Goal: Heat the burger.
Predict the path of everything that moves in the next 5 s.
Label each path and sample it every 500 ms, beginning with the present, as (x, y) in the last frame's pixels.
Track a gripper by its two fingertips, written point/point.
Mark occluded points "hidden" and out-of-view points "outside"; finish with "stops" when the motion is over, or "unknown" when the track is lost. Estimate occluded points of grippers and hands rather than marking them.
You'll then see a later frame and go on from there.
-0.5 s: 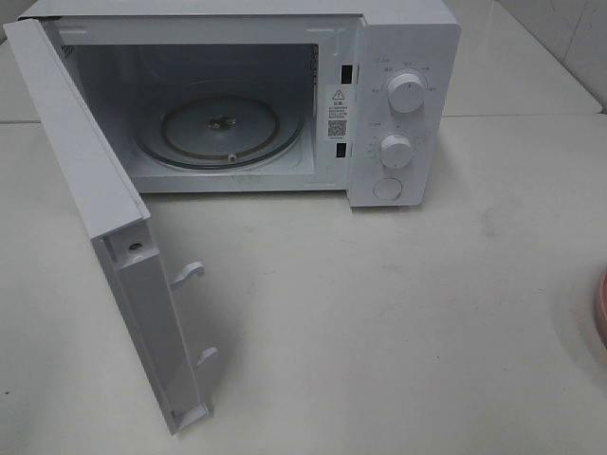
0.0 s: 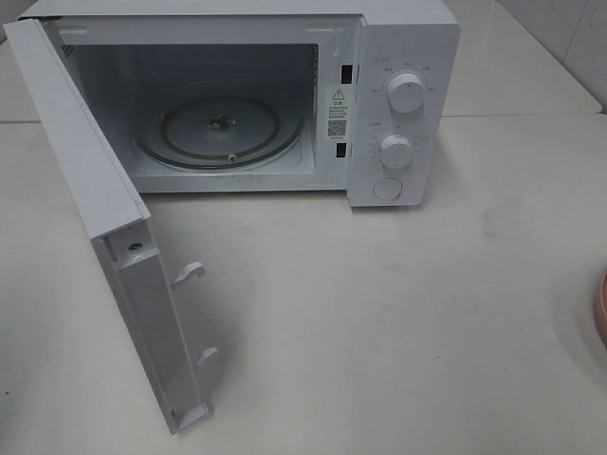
white microwave door: (112, 220) (112, 220) (112, 220) (112, 220) (145, 193) (180, 159) (193, 136) (196, 121) (198, 115) stops
black robot gripper: outside outside outside (11, 159)/(5, 224) (92, 152)/(94, 215) (189, 161)/(211, 211) (249, 143)/(300, 181) (278, 114)/(330, 142) (302, 107)/(356, 137) (305, 110)/(360, 142) (282, 140)/(339, 170)

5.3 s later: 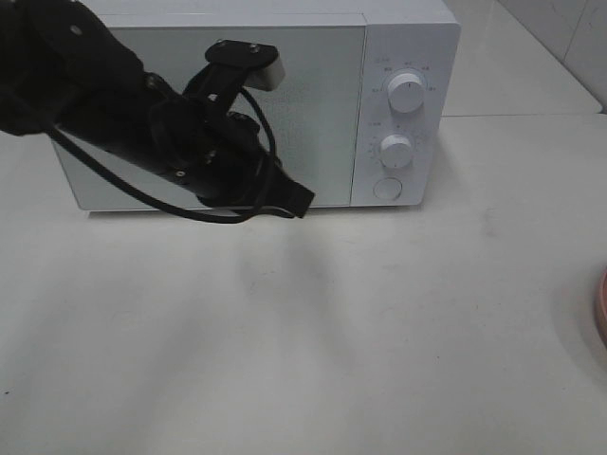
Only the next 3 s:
black robot gripper: (249, 182)/(307, 206) (60, 193)/(150, 208) outside outside outside outside outside

